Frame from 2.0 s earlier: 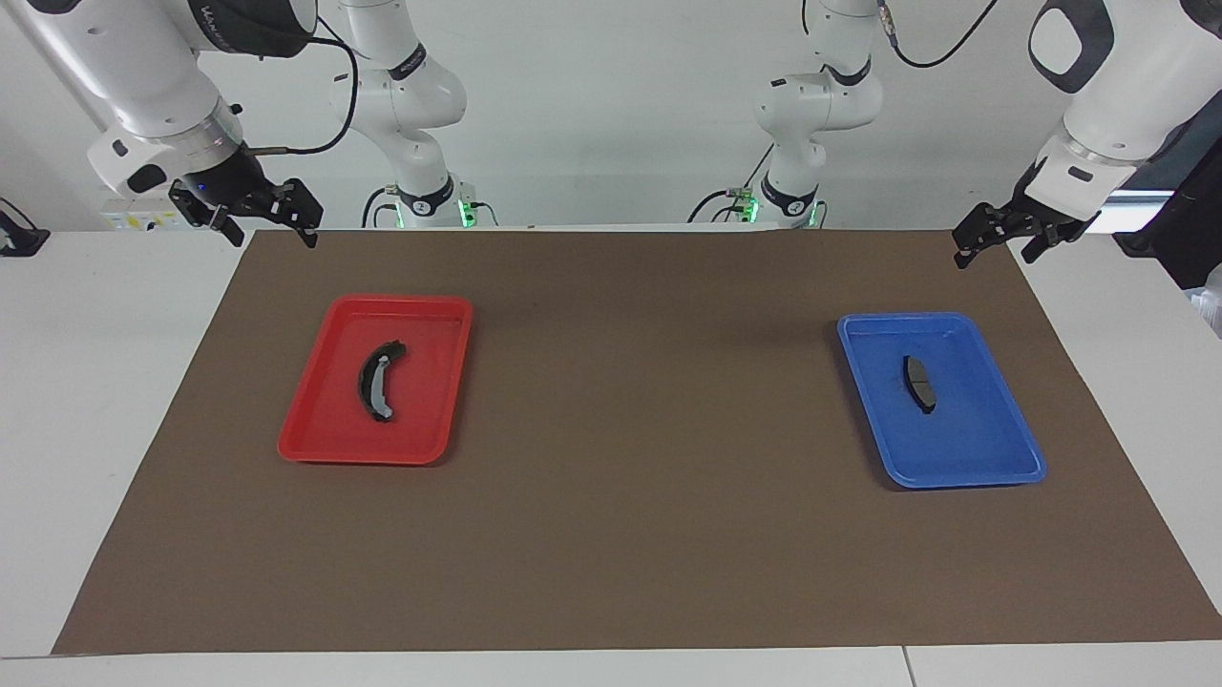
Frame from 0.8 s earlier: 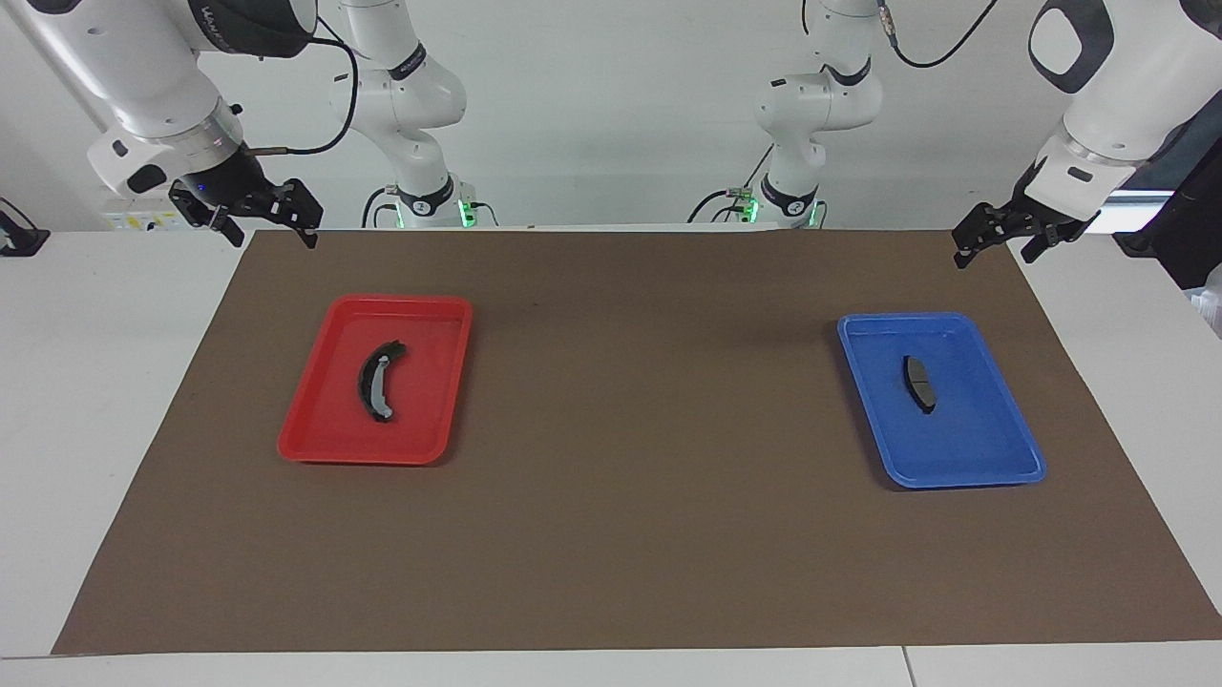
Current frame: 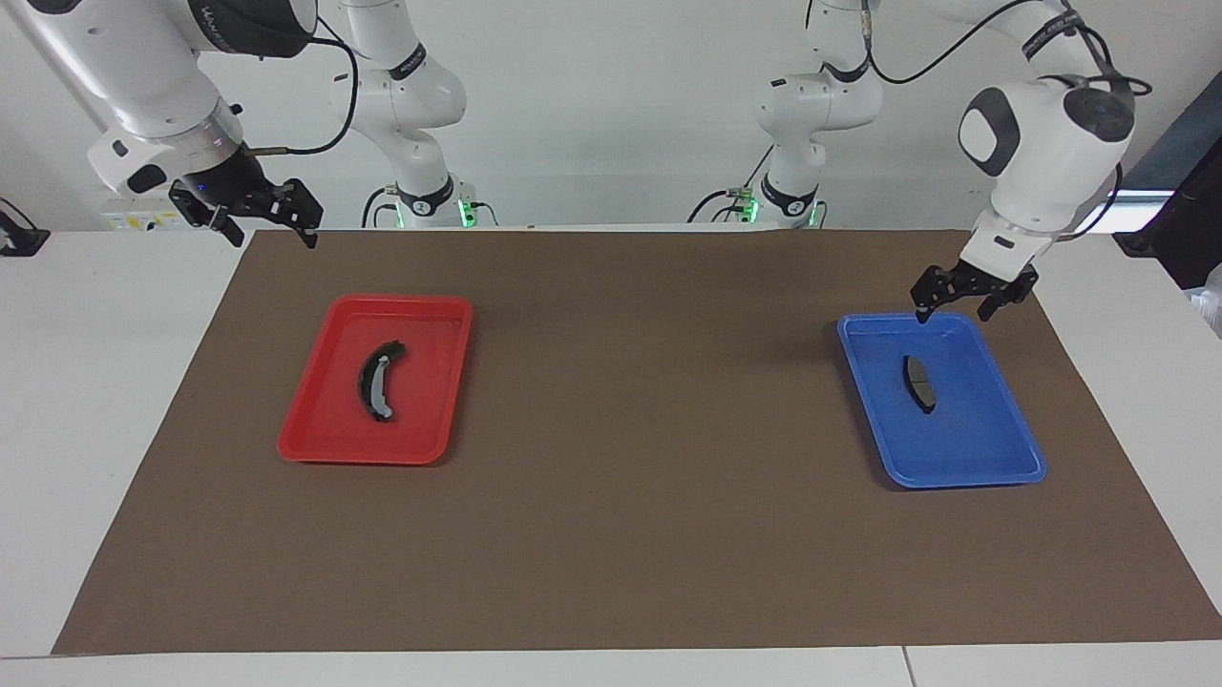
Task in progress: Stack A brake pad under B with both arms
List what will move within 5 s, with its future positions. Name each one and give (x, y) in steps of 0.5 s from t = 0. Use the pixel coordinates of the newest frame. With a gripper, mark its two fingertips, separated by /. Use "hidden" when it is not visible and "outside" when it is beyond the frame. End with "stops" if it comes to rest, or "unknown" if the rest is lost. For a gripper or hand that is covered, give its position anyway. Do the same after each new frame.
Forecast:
small dark brake pad: (920, 384) (920, 384) (920, 382) (920, 376) (805, 376) (710, 379) (684, 380) stops
robot's left gripper: (929, 315)/(987, 311) (899, 377)/(948, 374) (906, 387)/(932, 385) (911, 377)/(932, 376) (792, 370)/(815, 371) (690, 380)/(712, 381) (667, 382)/(698, 383) (712, 387)/(764, 387) (862, 349)/(919, 346) (944, 284)/(1007, 278) (966, 266)/(1029, 260)
robot's right gripper: (240, 240)/(308, 242) (240, 240)/(308, 242) (240, 240)/(308, 242) (240, 240)/(308, 242) (240, 240)/(308, 242) (240, 240)/(308, 242) (240, 240)/(308, 242) (240, 240)/(308, 242) (240, 240)/(308, 242) (271, 288)/(336, 287) (337, 368)/(393, 365)

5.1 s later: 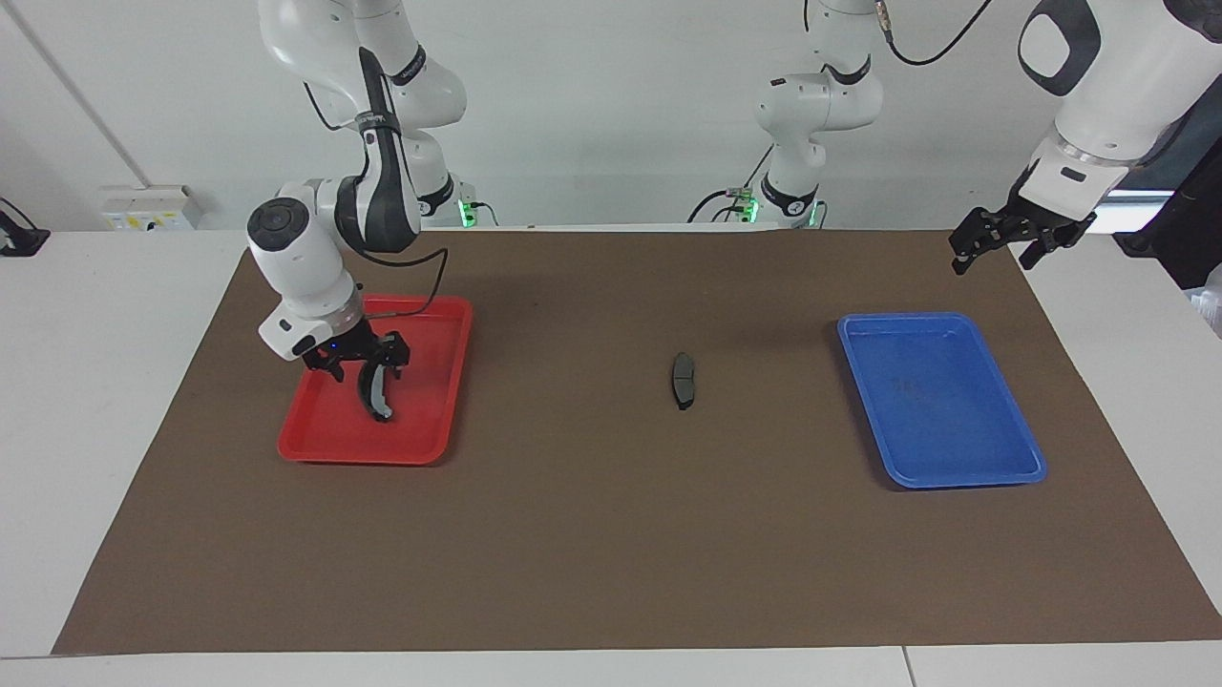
curved black and grey brake pad: (380, 382) (380, 382) (379, 382) (388, 378) (507, 365) (599, 368) (660, 379) (685, 371) stops
robot's right gripper: (341, 378)/(395, 376) (350, 385)/(394, 383) (358, 383)/(390, 382) (364, 379)/(387, 378) (490, 364)/(515, 359) (632, 367)/(656, 363) (650, 384)/(673, 381) (663, 375)/(686, 372) (656, 376)/(678, 374) (655, 376)/(679, 374) (611, 383)/(666, 379)

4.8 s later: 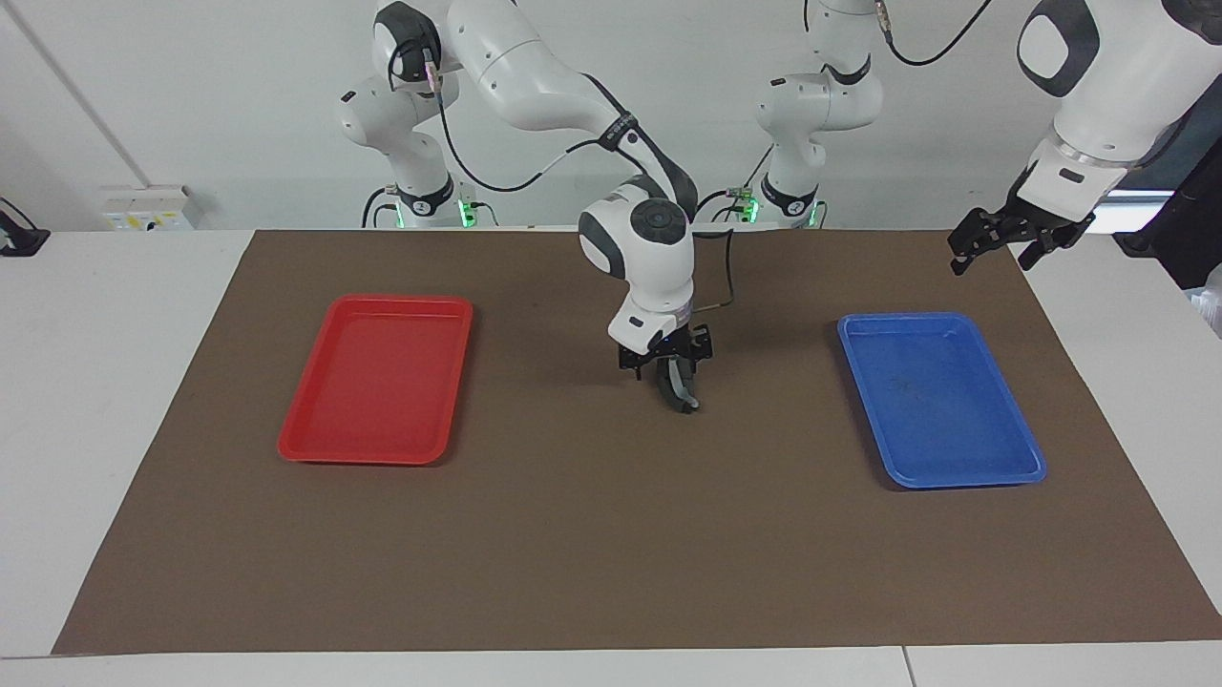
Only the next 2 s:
robot's right gripper: (639, 378)/(689, 372) (475, 355)/(536, 357) (311, 278)/(378, 280) (261, 254)/(327, 255) (234, 259)/(301, 261)

